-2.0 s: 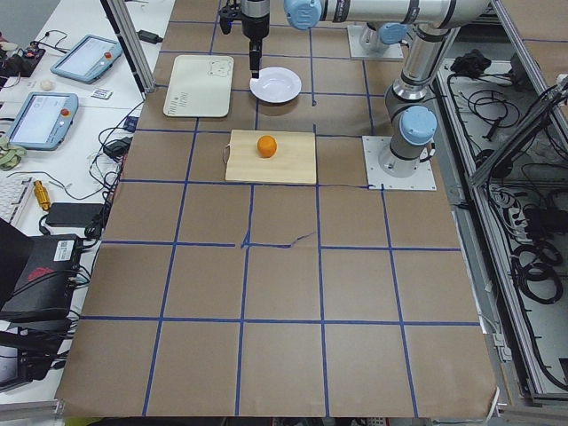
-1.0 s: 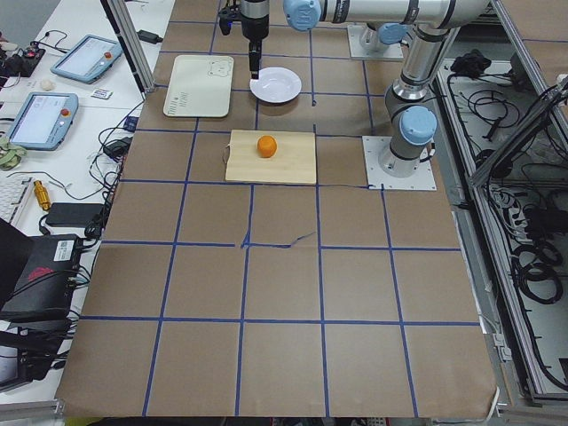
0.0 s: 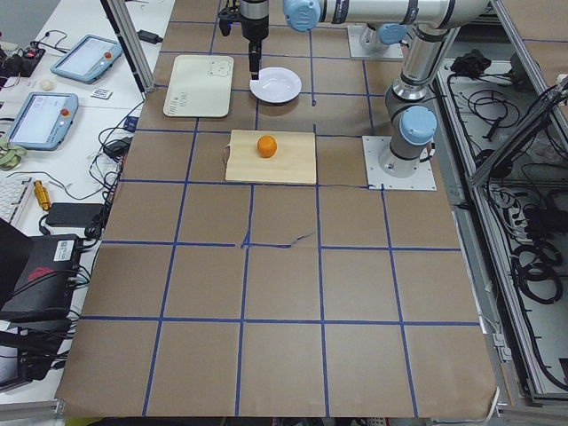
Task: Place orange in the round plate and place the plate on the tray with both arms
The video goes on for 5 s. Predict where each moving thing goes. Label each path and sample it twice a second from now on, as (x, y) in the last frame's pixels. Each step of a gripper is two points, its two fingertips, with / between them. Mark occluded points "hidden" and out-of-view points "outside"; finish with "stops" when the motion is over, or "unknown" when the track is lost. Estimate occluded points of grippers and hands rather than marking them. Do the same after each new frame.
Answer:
orange: (266, 146) (266, 146) (266, 146) (266, 146) (266, 146) (266, 146) (267, 146) (263, 143) (258, 137) (253, 132) (258, 110)
robot's left gripper: (256, 80)/(258, 62) (257, 81)/(258, 63) (258, 85)/(259, 68) (261, 105)/(261, 87) (265, 142)/(262, 124) (265, 152)/(261, 134) (264, 152)/(259, 134) (267, 153)/(261, 135) (271, 154)/(265, 138) (260, 144)/(254, 131) (257, 104)/(250, 92)

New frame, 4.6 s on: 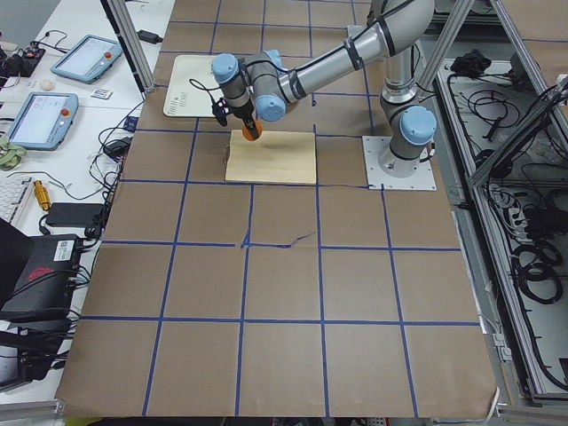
orange: (252, 130) (260, 102) (269, 76) (274, 76) (274, 76) (271, 76) (271, 76) (272, 76) (272, 76) (274, 79) (276, 83)
robot's left gripper: (256, 135)/(250, 121) (262, 95)/(254, 83) (274, 80)/(267, 69) (273, 78)/(265, 62) (265, 87)/(259, 72) (248, 99)/(243, 84) (250, 99)/(243, 83) (257, 96)/(249, 79) (259, 94)/(254, 76) (263, 96)/(258, 79) (263, 92)/(259, 75)
robot's right gripper: outside outside outside outside outside (248, 13)/(249, 4) (255, 42)/(256, 34) (267, 59)/(268, 51) (275, 66)/(276, 58) (276, 74)/(279, 66) (278, 77)/(281, 69)

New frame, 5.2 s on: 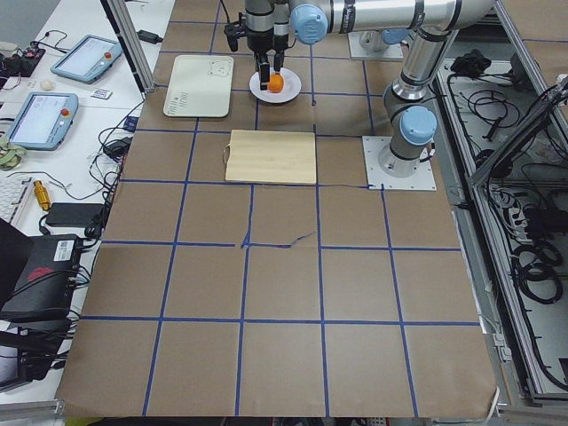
orange: (275, 83) (275, 84) (275, 85) (275, 85) (275, 84) (274, 84) (258, 76) (238, 67) (207, 70) (195, 74) (200, 79)
white round plate: (275, 85) (275, 85) (275, 85) (275, 85) (275, 85) (274, 84) (258, 76) (238, 66) (214, 70) (203, 74) (204, 77)
robot's right gripper: (278, 78)/(282, 71) (278, 78)/(281, 72) (278, 79)/(282, 75) (277, 77)/(281, 74) (278, 78)/(281, 76) (279, 78)/(279, 77) (272, 73)/(272, 72) (248, 59)/(249, 59) (215, 62)/(216, 62) (211, 65)/(212, 65) (203, 44)/(210, 41)

